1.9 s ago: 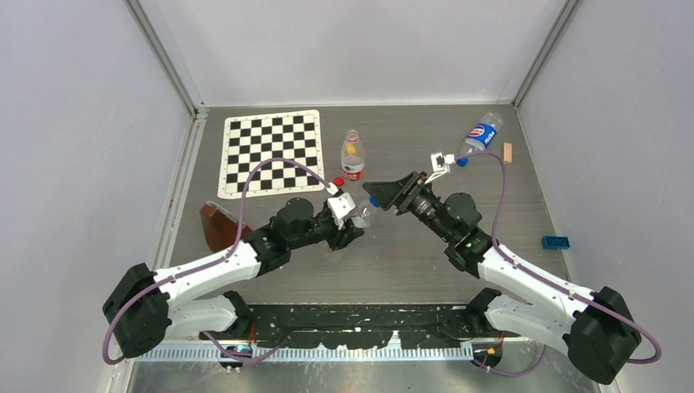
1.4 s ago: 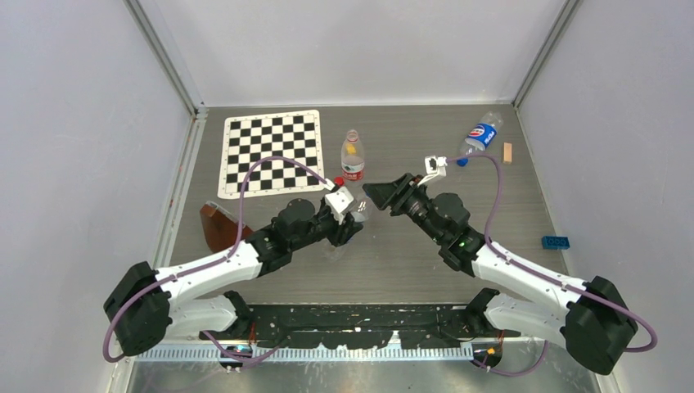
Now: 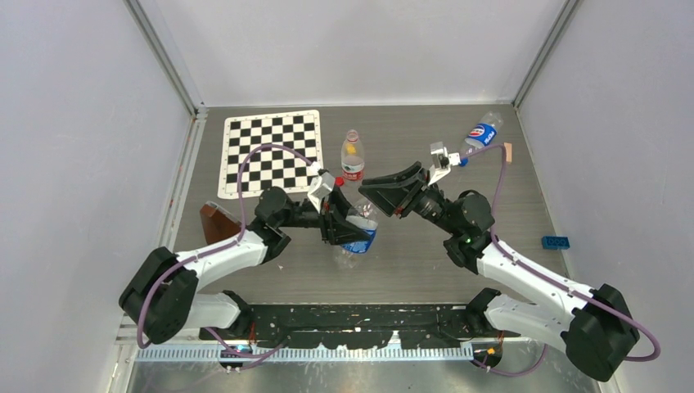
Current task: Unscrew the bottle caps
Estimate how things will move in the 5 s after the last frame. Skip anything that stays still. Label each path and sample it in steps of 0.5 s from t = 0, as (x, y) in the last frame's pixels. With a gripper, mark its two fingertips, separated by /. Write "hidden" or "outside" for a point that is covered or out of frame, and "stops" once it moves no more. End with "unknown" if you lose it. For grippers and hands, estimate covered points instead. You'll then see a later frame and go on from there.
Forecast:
clear plastic bottle with blue label and cap: (358, 231) (354, 224) (351, 224) (349, 224) (347, 224) (352, 225) (347, 221) stops
robot's left gripper: (373, 224)/(372, 235) (361, 217)/(367, 226) (357, 214)/(364, 223) (354, 214)/(362, 222) (354, 210)/(360, 219) (367, 216)/(367, 225) (359, 211)/(362, 220) (351, 215)/(358, 223) stops
robot's right gripper: (360, 187)/(362, 181) (372, 178)/(384, 175) (369, 181)/(381, 182) (364, 183)/(370, 184) (363, 182)/(368, 182) (362, 180)/(365, 176) (372, 185)/(379, 178) (366, 184)/(377, 184) (360, 184)/(369, 185) stops

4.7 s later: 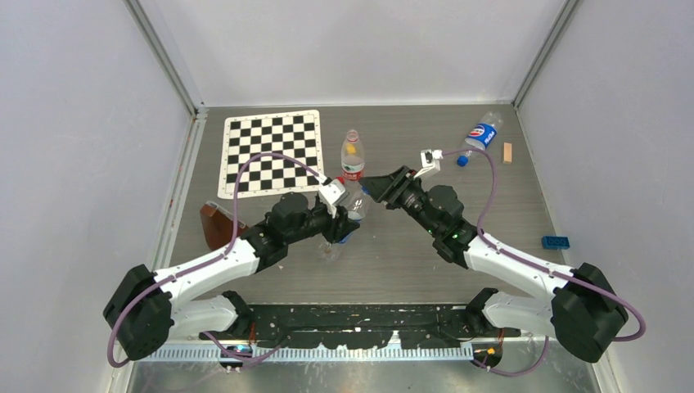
robot's left gripper: (352, 214)/(359, 223) (353, 214)/(359, 222) (360, 213)/(365, 221) (367, 225)/(366, 234) (361, 213)/(363, 222) (357, 214)/(363, 223) (356, 212)/(362, 220) (357, 209)/(364, 217) (363, 208)/(364, 218) (366, 215)/(367, 224) (366, 215)/(374, 224)
robot's right gripper: (360, 179)/(367, 181) (360, 180)/(366, 181) (364, 180)/(370, 180) (363, 193)/(365, 188) (372, 189)/(379, 182) (365, 185)/(374, 184) (365, 182)/(371, 183) (365, 179)/(370, 179) (363, 179)/(365, 175) (367, 189)/(371, 182) (370, 184)/(379, 183)

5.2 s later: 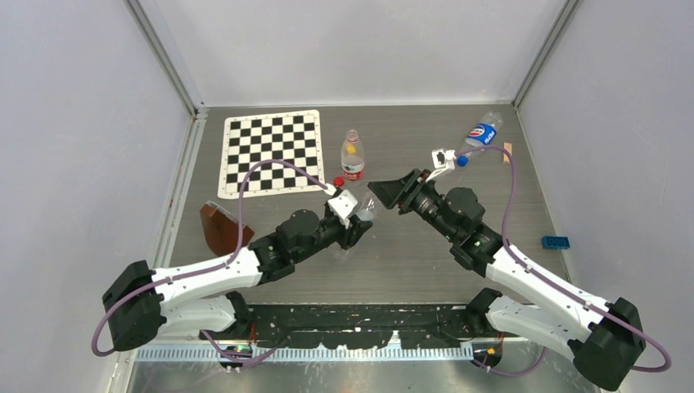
clear plastic bottle with blue label and cap: (355, 227) (357, 229) (358, 231) (360, 233) (354, 233) (336, 232) (324, 237) stops
robot's left gripper: (363, 212)/(371, 221) (363, 212)/(372, 221) (369, 217)/(374, 225) (374, 225)/(374, 233) (365, 217)/(368, 226) (346, 222)/(350, 233) (336, 227)/(338, 239) stops
robot's right gripper: (370, 183)/(379, 183) (369, 181)/(376, 182) (365, 181)/(370, 181) (359, 191)/(362, 185) (374, 190)/(384, 184) (373, 196)/(388, 193) (368, 213)/(376, 213) (363, 219)/(368, 218) (361, 228)/(366, 226) stops

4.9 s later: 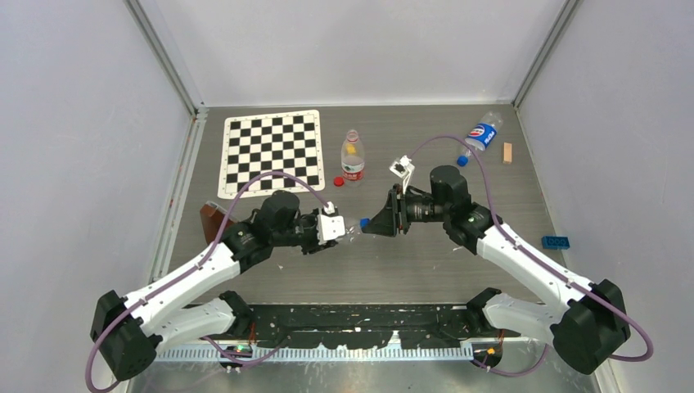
clear plastic bottle with blue label and cap: (322, 237) (322, 248) (321, 245) (321, 243) (321, 243) (327, 243) (330, 248) (331, 252) (330, 251) (323, 242) (320, 234)
robot's left gripper: (337, 230)/(339, 242) (337, 242)/(338, 254) (336, 233)/(338, 245) (334, 233)/(336, 245) (333, 233)/(335, 245) (340, 234)/(342, 246) (347, 241)/(347, 253) (347, 246)/(346, 258) (345, 245)/(345, 257) (334, 233)/(337, 244) (332, 222)/(337, 233)
robot's right gripper: (364, 228)/(368, 224) (368, 244)/(369, 234) (365, 234)/(375, 219) (360, 223)/(369, 220) (358, 225)/(361, 225) (366, 233)/(369, 226) (373, 242)/(373, 230) (376, 249)/(374, 237) (375, 248)/(373, 233) (371, 239)/(377, 212) (373, 195)/(392, 191)

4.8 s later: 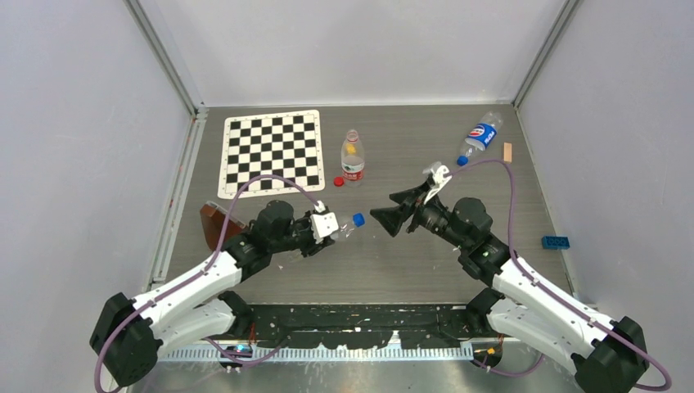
clear plastic bottle with blue label and cap: (320, 236) (320, 231) (321, 230) (321, 231) (326, 236) (332, 246) (333, 250) (326, 236) stops
robot's left gripper: (331, 229)/(334, 240) (331, 221)/(336, 232) (331, 219)/(336, 230) (331, 220)/(336, 231) (337, 226)/(341, 236) (347, 243)/(348, 253) (348, 249)/(349, 260) (335, 227)/(339, 238) stops
robot's right gripper: (372, 210)/(390, 195) (368, 198)/(385, 198) (355, 207)/(367, 210) (354, 205)/(360, 207) (358, 211)/(363, 210) (366, 227)/(370, 222) (367, 237)/(370, 226) (373, 214)/(385, 204) (360, 208)/(372, 208) (356, 206)/(365, 207) (356, 208)/(361, 209)

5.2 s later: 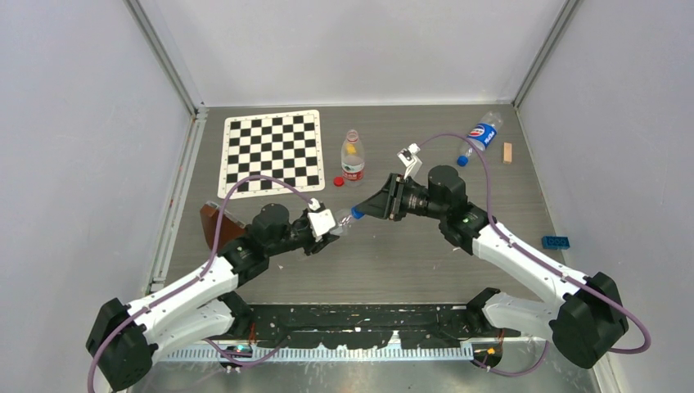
robot's left gripper: (335, 224)/(339, 235) (342, 242)/(344, 253) (345, 252)/(345, 263) (342, 231)/(345, 243) (337, 222)/(341, 233) (338, 224)/(342, 236) (339, 227)/(343, 238) (342, 240)/(345, 251) (343, 239)/(346, 250) (336, 224)/(340, 235) (329, 218)/(335, 228)
robot's right gripper: (357, 209)/(361, 209) (362, 226)/(365, 222) (365, 239)/(366, 229) (368, 233)/(376, 218) (362, 208)/(374, 206) (358, 206)/(365, 206) (358, 210)/(363, 208) (362, 223)/(366, 219) (364, 231)/(370, 221) (363, 211)/(375, 207) (357, 204)/(370, 205)

